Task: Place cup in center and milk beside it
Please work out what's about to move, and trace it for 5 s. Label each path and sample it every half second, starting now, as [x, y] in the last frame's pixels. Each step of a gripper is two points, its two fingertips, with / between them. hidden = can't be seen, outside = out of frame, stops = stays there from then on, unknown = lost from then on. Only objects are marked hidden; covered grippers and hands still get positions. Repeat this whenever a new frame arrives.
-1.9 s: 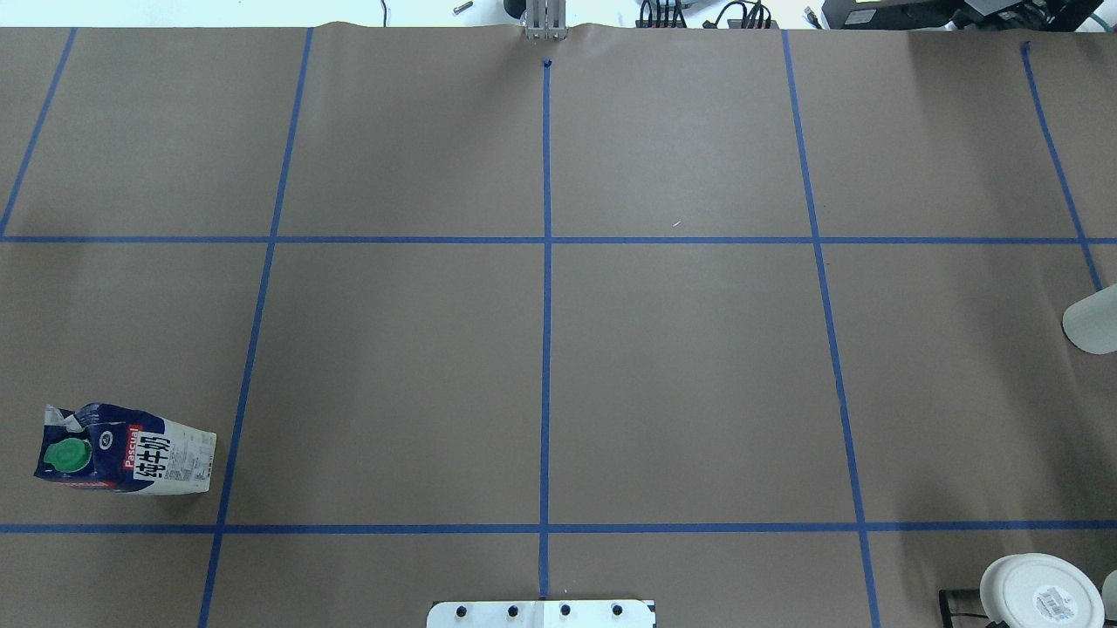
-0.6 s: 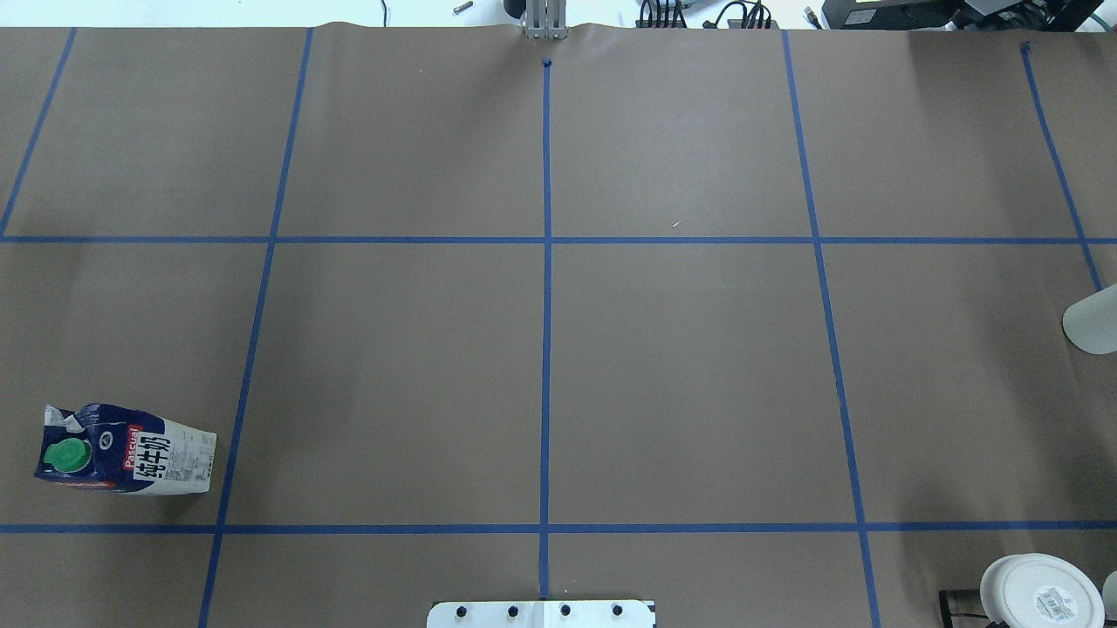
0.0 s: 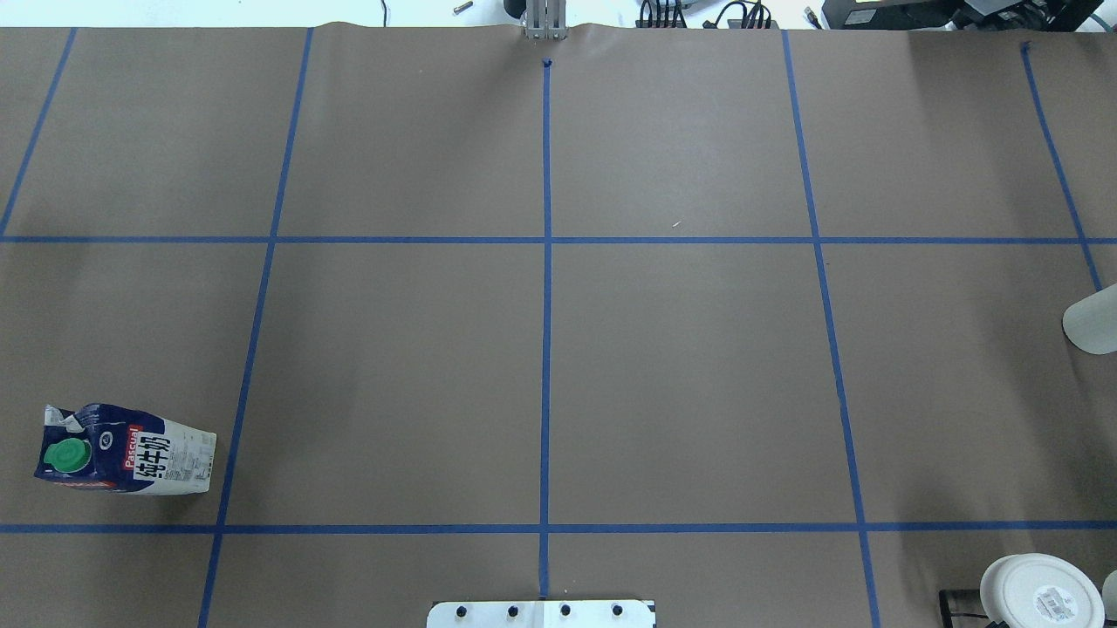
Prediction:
white mug: [1100, 319] [1100, 319] [1100, 319] [1100, 319] [1100, 319] [1084, 300] [890, 272] [668, 264] [603, 271] [543, 278] [544, 283]
robot's right gripper: outside outside outside outside outside outside [961, 260]/[964, 260] [696, 268]/[699, 269] [589, 264]/[592, 265] [573, 280]/[575, 281] [560, 285]/[580, 291]

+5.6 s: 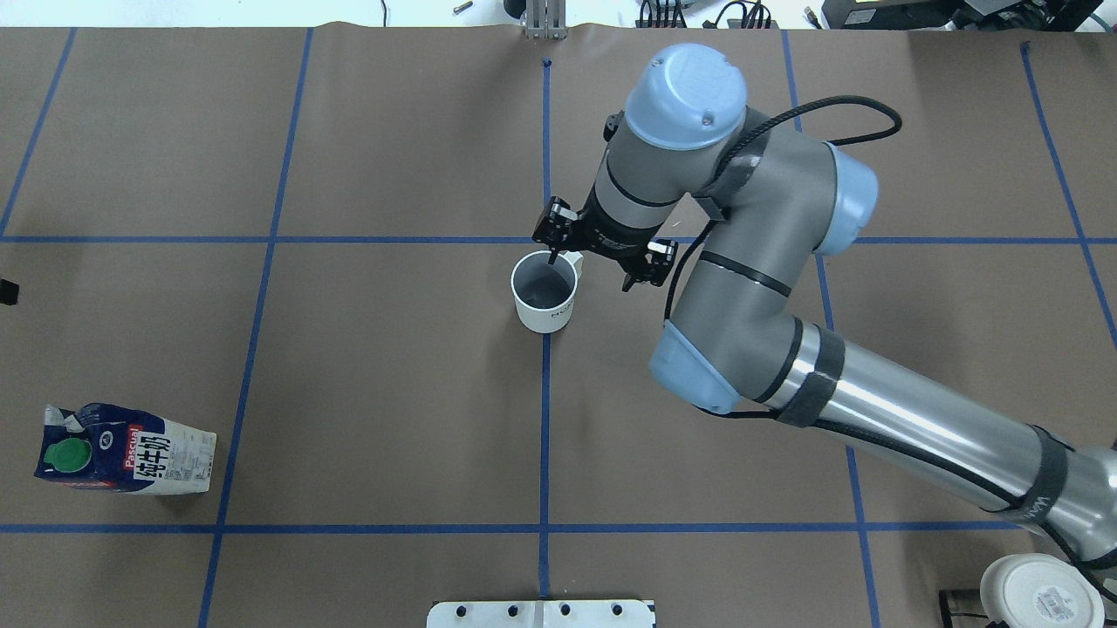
blue and white milk carton: [126, 450] [126, 450] [126, 450] [126, 450] [126, 450] [133, 448] [189, 414] [331, 281] [416, 222] [475, 183] [488, 181]
robot's left gripper: outside/[15, 299] [32, 385]/[116, 366] [44, 427]/[130, 415] [47, 444]/[133, 433] [61, 445]/[145, 436] [80, 444]/[144, 438] [145, 403]/[191, 398] [290, 263]/[332, 256] [403, 179]/[444, 172] [451, 166]/[490, 162] [456, 153]/[506, 153]
robot's right gripper: [560, 258]/[627, 282] [612, 258]/[678, 283] [616, 262]/[681, 287] [619, 265]/[685, 289] [623, 267]/[689, 291] [625, 266]/[690, 291] [720, 246]/[787, 271] [944, 258]/[1017, 269] [1031, 276]/[1105, 282] [1057, 281]/outside [1055, 276]/outside

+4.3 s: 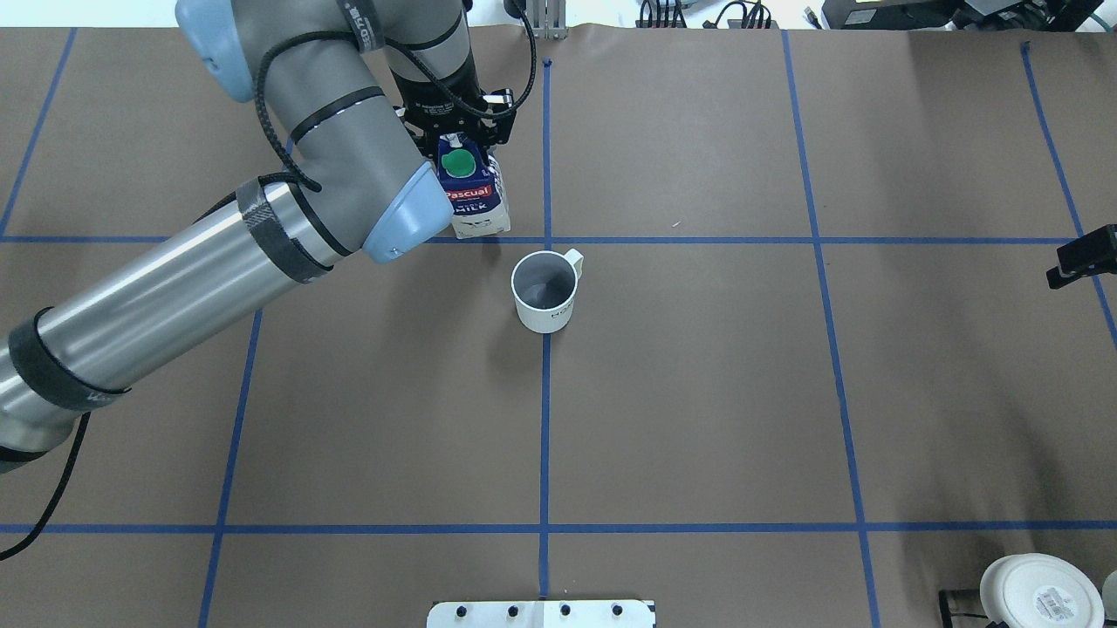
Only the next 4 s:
blue and white milk carton: [471, 183] [483, 181] [495, 180] stops
robot's left gripper: [442, 164]/[481, 158] [465, 162]/[500, 161] [391, 127]/[470, 128] [112, 184]/[202, 198] outside/[10, 257] outside/[14, 266] outside/[7, 271] outside outside
robot's right gripper: [1054, 281]/outside [1056, 278]/outside [1054, 273]/outside [1078, 261]/outside outside outside outside [1115, 265]/outside [1113, 267]/outside

